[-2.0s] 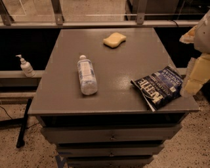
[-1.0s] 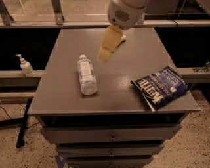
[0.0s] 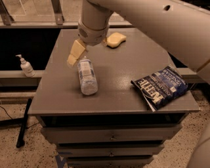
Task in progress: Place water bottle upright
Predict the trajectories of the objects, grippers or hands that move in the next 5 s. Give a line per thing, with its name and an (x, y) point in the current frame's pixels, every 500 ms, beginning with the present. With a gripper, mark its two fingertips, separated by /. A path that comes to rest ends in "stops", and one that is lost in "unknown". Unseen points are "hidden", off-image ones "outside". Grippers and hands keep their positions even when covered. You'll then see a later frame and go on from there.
clear plastic water bottle: (87, 76) (87, 76) (87, 76) (87, 76) (87, 76) (87, 76) (88, 74) (89, 68) (88, 55) (84, 40) (79, 28)
robot gripper: (70, 66)/(106, 45) (66, 68)/(106, 51) (62, 70)/(106, 55) (61, 70)/(105, 57) (63, 72)/(106, 60) (67, 73)/(105, 63) (74, 73)/(100, 64) (77, 67)/(95, 59) (73, 52)/(92, 43) (69, 36)/(82, 28) (65, 20)/(74, 14)

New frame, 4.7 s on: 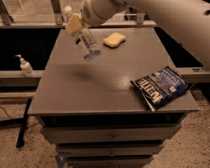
clear plastic water bottle: (83, 35) (82, 26) (83, 23) (81, 22) (77, 22) (75, 25) (73, 30) (70, 35) (69, 40) (68, 45) (69, 46)
robot gripper: (68, 31)/(79, 23) (68, 17)/(77, 10) (71, 13)/(80, 7) (69, 13)/(79, 6) (66, 15)/(77, 6) (63, 21)/(75, 11) (62, 29)/(74, 17) (59, 34)/(71, 23) (58, 39)/(71, 28) (58, 43)/(71, 32) (59, 44)/(72, 33)

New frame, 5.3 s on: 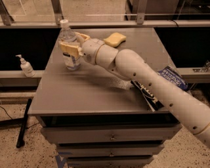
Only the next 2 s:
robot gripper: (60, 45)/(73, 34) (60, 47)/(78, 34) (56, 55)/(89, 31) (79, 44)/(107, 18) (101, 32)/(126, 5)

